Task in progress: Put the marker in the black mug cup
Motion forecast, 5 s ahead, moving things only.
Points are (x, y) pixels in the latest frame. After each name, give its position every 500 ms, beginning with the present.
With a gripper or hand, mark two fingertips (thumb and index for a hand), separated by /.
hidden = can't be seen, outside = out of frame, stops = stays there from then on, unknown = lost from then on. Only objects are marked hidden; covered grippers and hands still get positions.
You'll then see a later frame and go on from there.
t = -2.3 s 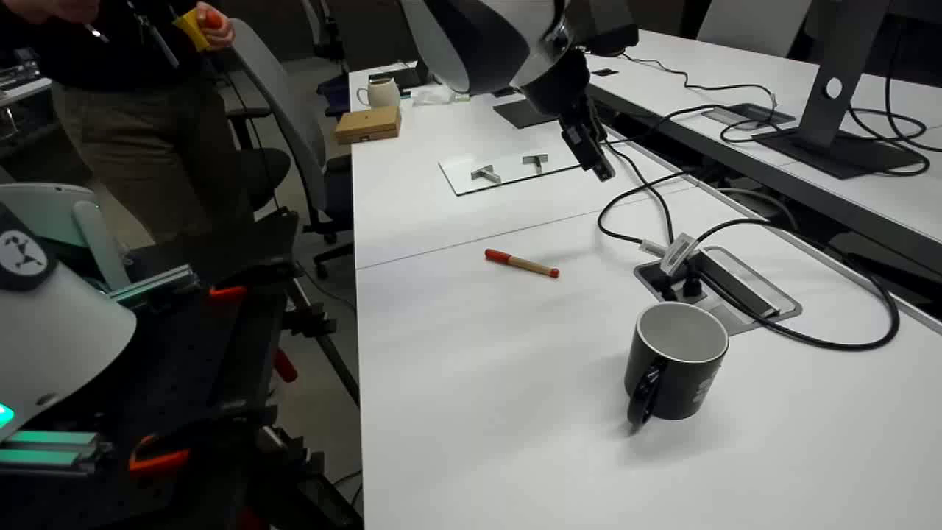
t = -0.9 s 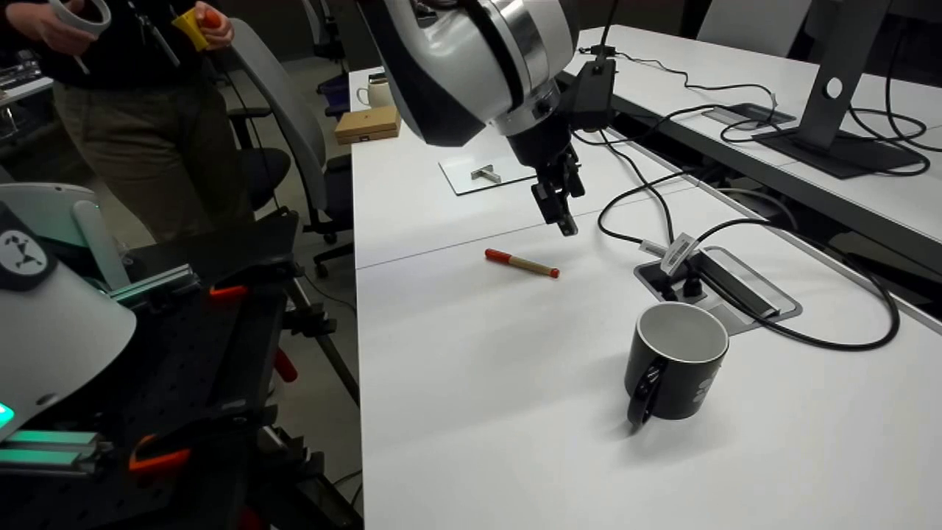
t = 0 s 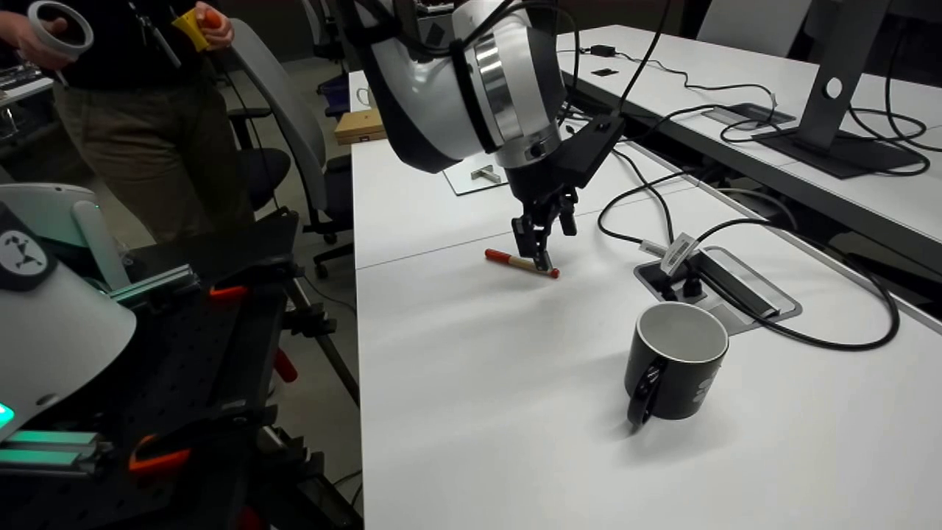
tan marker with red cap: (523, 264) (524, 262) (525, 261) (548, 255) (583, 243) (618, 236) (636, 236) (644, 206) (652, 176) (653, 163) (677, 211)
human hand on the left: (50, 26)/(63, 57) (51, 26)/(63, 57) (52, 25)/(62, 57) (37, 7)/(47, 29) (24, 1)/(33, 13) (15, 0)/(24, 7) outside outside (18, 0)/(32, 7) (50, 1)/(68, 13) (49, 1)/(62, 21)
gripper: (570, 236)/(548, 271) (556, 260)/(538, 285) (552, 268)/(548, 274) (565, 267)/(562, 272) (621, 239)/(617, 245) (651, 235)/(645, 241) (674, 234)/(665, 240) (696, 191)/(683, 198) (692, 140)/(674, 148) (689, 120)/(672, 126) (718, 183)/(703, 188)

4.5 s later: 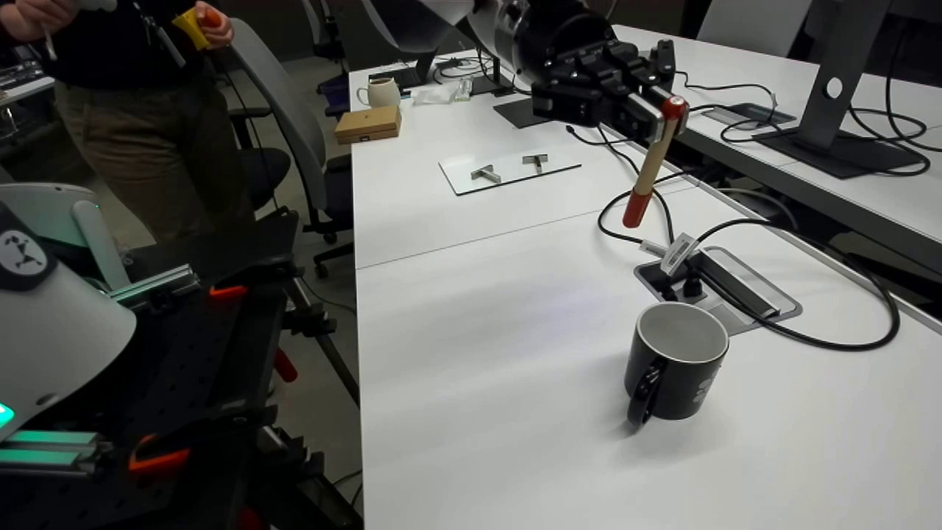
tan marker with red cap: (653, 162) (679, 212) (701, 236) (699, 272) (682, 353) (693, 350) stops
human hand on the left: (53, 1)/(71, 13) (49, 2)/(62, 21) (52, 4)/(65, 28) (51, 9)/(66, 33) (49, 6)/(66, 26) (44, 0)/(63, 13) (35, 0)/(52, 9) (29, 0)/(44, 7) outside outside outside
gripper: (689, 124)/(673, 130) (720, 186)/(706, 191) (747, 210)/(732, 214) (753, 234)/(738, 238) (771, 234)/(709, 248) (762, 209)/(678, 234) (707, 187)/(665, 216) (659, 196)/(647, 228) (636, 200)/(637, 232) (612, 195)/(627, 224) (573, 212)/(607, 233)

